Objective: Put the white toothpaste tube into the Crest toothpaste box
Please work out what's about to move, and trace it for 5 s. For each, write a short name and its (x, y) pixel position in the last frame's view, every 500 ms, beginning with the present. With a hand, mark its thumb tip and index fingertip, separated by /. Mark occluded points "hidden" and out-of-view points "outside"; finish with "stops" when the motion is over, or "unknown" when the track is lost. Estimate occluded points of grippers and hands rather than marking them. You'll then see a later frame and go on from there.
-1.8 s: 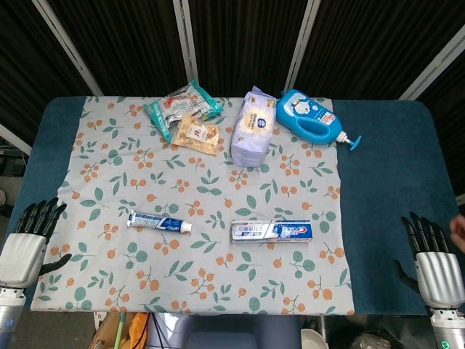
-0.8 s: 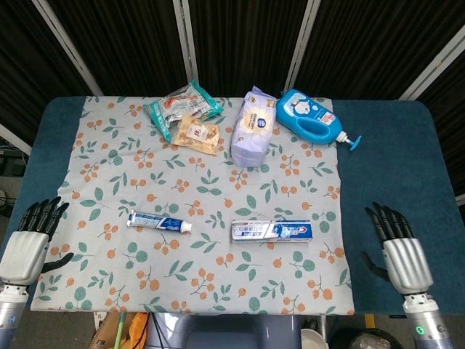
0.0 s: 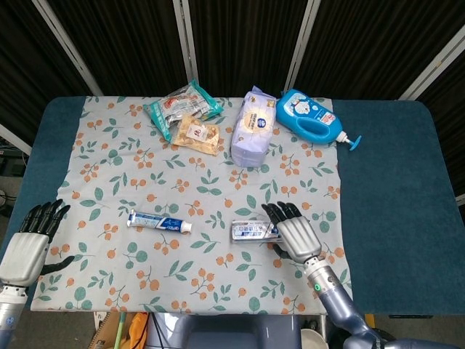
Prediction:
white and blue toothpaste tube: (160, 222) (160, 222) (160, 222) (160, 222) (160, 222) (159, 225) (160, 215) (176, 186) (208, 178) (228, 187) (244, 186)
Crest toothpaste box: (272, 231) (272, 232) (272, 235) (282, 234) (296, 230) (297, 229) (302, 226) (308, 222) (310, 221) stops
left robot hand: (73, 257)/(70, 206) (74, 257)/(71, 206) (76, 257)/(73, 204) (92, 244)/(92, 197) (130, 225)/(139, 190) (145, 231)/(153, 207) (149, 223)/(158, 204) (161, 192)/(176, 175) (194, 183)/(210, 165) (218, 190)/(232, 174) (241, 192)/(257, 178)
right robot hand: (275, 246)/(262, 205) (271, 246)/(261, 213) (268, 246)/(261, 220) (278, 243)/(273, 219) (291, 241)/(288, 216) (293, 239)/(289, 214) (297, 236)/(295, 211) (303, 232)/(301, 207) (304, 231)/(303, 205) (305, 229)/(304, 203) (305, 228)/(305, 201)

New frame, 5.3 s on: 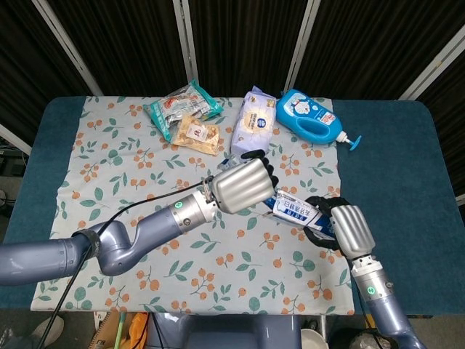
white and blue toothpaste tube: (254, 185) (289, 191) hidden hidden hidden hidden hidden hidden hidden hidden hidden
Crest toothpaste box: (311, 217) (314, 214) (318, 207) (322, 203) (310, 225) (296, 239) (296, 217) (307, 214) (306, 219) (304, 226) (309, 233)
left robot hand: (256, 193)/(274, 180) (294, 204)/(312, 190) (324, 205)/(361, 180) (240, 195)/(275, 161) (109, 208)/(131, 174) (76, 241)/(84, 201) (81, 243)/(85, 204) (83, 244)/(86, 206) (83, 245)/(87, 207) stops
right robot hand: (305, 228)/(306, 201) (304, 222)/(311, 194) (314, 221)/(330, 187) (318, 213)/(335, 184) (306, 233)/(312, 205) (294, 251)/(296, 224) (291, 225)/(306, 200) (300, 223)/(326, 193) (299, 225)/(325, 203) (299, 231)/(318, 208) (305, 239)/(312, 214)

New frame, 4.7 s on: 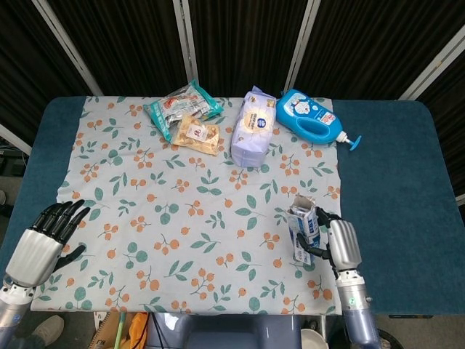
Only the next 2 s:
Crest toothpaste box: (304, 229) (313, 236) (302, 243) (299, 244) (297, 246)
left robot hand: (85, 246)/(89, 209) (85, 246)/(90, 209) (84, 246)/(89, 208) (78, 246)/(79, 204) (74, 246)/(72, 201)
right robot hand: (299, 234)/(314, 210) (309, 243)/(311, 217) (295, 252)/(292, 216) (320, 249)/(317, 209) (339, 246)/(337, 204)

